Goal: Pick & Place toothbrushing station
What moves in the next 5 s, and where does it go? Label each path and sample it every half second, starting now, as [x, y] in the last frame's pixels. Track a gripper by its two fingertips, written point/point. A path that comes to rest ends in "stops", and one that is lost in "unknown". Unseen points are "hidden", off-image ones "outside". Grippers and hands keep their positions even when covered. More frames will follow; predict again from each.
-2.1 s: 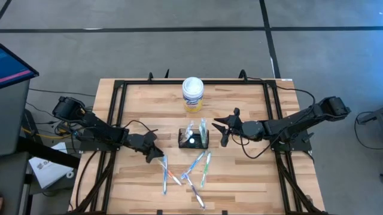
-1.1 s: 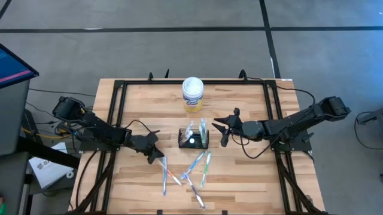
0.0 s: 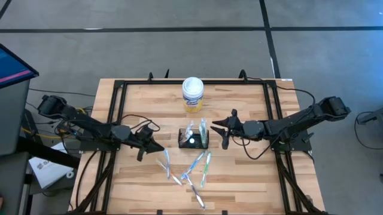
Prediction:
blue wrapped toothbrush: [168, 164] [172, 149] [175, 137] [177, 130] [179, 130] [181, 130] [183, 132] [183, 136] [183, 138] stops
robot's left gripper: [164, 150]/[164, 150] [169, 143]/[169, 143] [173, 130]/[173, 130] [174, 119]/[174, 119] [176, 116]/[176, 116] [178, 117]/[178, 117] [182, 122]/[182, 122] [182, 132]/[182, 132] [180, 131]/[180, 132] [175, 128]/[175, 130] [173, 133]/[173, 135]
robot's right gripper: [210, 126]/[212, 122] [210, 126]/[212, 122] [210, 126]/[212, 122] [210, 125]/[212, 121] [210, 125]/[212, 121] [210, 125]/[212, 121] [210, 125]/[212, 121] [210, 125]/[212, 121] [210, 125]/[212, 121] [210, 126]/[212, 122] [211, 145]/[211, 141]

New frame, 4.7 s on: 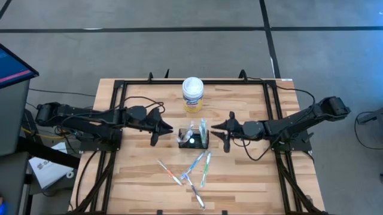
robot's right gripper: [210, 132]/[211, 127] [210, 156]/[210, 152] [205, 170]/[204, 166] [207, 173]/[206, 168] [207, 173]/[206, 169] [206, 176]/[205, 172] [204, 177]/[203, 173] [205, 177]/[203, 173] [205, 176]/[204, 173] [205, 174]/[205, 174] [202, 175]/[202, 175]

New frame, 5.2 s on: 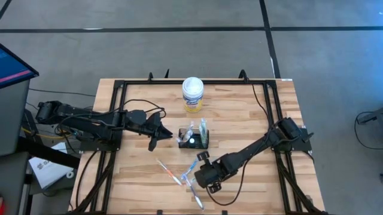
green wrapped toothbrush: [203, 171] [198, 168] [192, 166] [188, 162] [185, 159] [181, 155] [178, 154] [172, 155] [171, 153] stops
robot's left gripper: [173, 135]/[172, 137] [172, 140]/[172, 143] [170, 149]/[170, 152] [170, 152]/[169, 155] [171, 150]/[169, 155] [175, 151]/[172, 159] [176, 151]/[175, 153] [173, 149]/[172, 152] [166, 137]/[166, 142] [163, 134]/[164, 141] [163, 134]/[163, 144]
robot's right gripper: [201, 172]/[201, 172] [194, 169]/[194, 169] [188, 164]/[188, 164] [183, 161]/[183, 161] [179, 159]/[179, 159] [176, 153]/[176, 153] [177, 153]/[177, 153] [187, 158]/[187, 158] [190, 160]/[190, 160] stops

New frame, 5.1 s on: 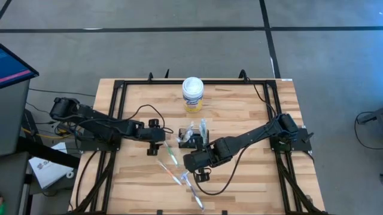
green wrapped toothbrush: [171, 152] [172, 149] [173, 150] [174, 150] [175, 155] [176, 159] [177, 161] [177, 161] [177, 161] [177, 162] [178, 167]
robot's left gripper: [163, 134]/[163, 144] [162, 135]/[162, 143] [162, 140]/[161, 142] [161, 147]/[160, 147] [161, 156]/[161, 156] [163, 160]/[163, 161] [163, 161]/[163, 162] [163, 161]/[163, 161] [164, 161]/[164, 162] [164, 161]/[164, 163] [163, 152]/[162, 156]
robot's right gripper: [190, 160]/[190, 160] [190, 160]/[190, 160] [190, 160]/[190, 160] [190, 160]/[190, 160] [184, 161]/[184, 161] [181, 164]/[181, 160] [181, 166]/[180, 161] [181, 163]/[180, 158] [181, 162]/[181, 158] [181, 163]/[181, 162] [182, 165]/[182, 165]

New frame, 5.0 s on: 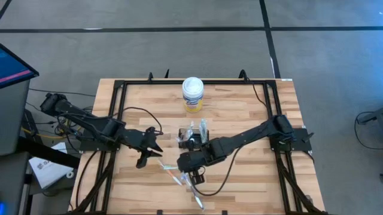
green wrapped toothbrush: [178, 167] [170, 158] [169, 155] [176, 147] [187, 140] [197, 138] [195, 135] [190, 133] [186, 131] stops
robot's left gripper: [163, 152]/[162, 156] [163, 148]/[162, 152] [166, 147]/[165, 151] [167, 146]/[165, 150] [167, 145]/[166, 149] [167, 145]/[166, 149] [170, 137]/[170, 141] [179, 131]/[179, 136] [181, 129]/[181, 133] stops
robot's right gripper: [182, 165]/[182, 165] [175, 157]/[175, 157] [174, 154]/[174, 154] [181, 147]/[181, 146] [191, 141]/[191, 141] [203, 140]/[203, 140] [194, 137]/[194, 136] [190, 136]/[190, 135] [185, 133]/[185, 133] stops

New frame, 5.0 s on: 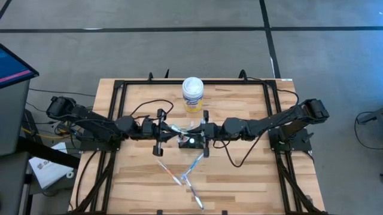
green wrapped toothbrush: [184, 131] [182, 129] [179, 127] [175, 124] [177, 126] [179, 128] [181, 129] [181, 131] stops
robot's left gripper: [181, 130]/[181, 131] [180, 128]/[180, 128] [174, 125]/[174, 125] [168, 123]/[168, 123] [166, 121]/[166, 121] [172, 122]/[172, 122] [177, 126]/[177, 126] [179, 129]/[179, 129] [179, 128]/[179, 130] [177, 122]/[178, 127] [173, 121]/[174, 126]
robot's right gripper: [184, 133]/[184, 133] [186, 136]/[186, 134] [187, 135]/[187, 133] [190, 137]/[190, 134] [193, 139]/[193, 137] [197, 145]/[197, 143] [197, 146]/[197, 143] [197, 146]/[197, 143] [197, 146]/[197, 143] [198, 146]/[197, 144] [199, 160]/[199, 157]

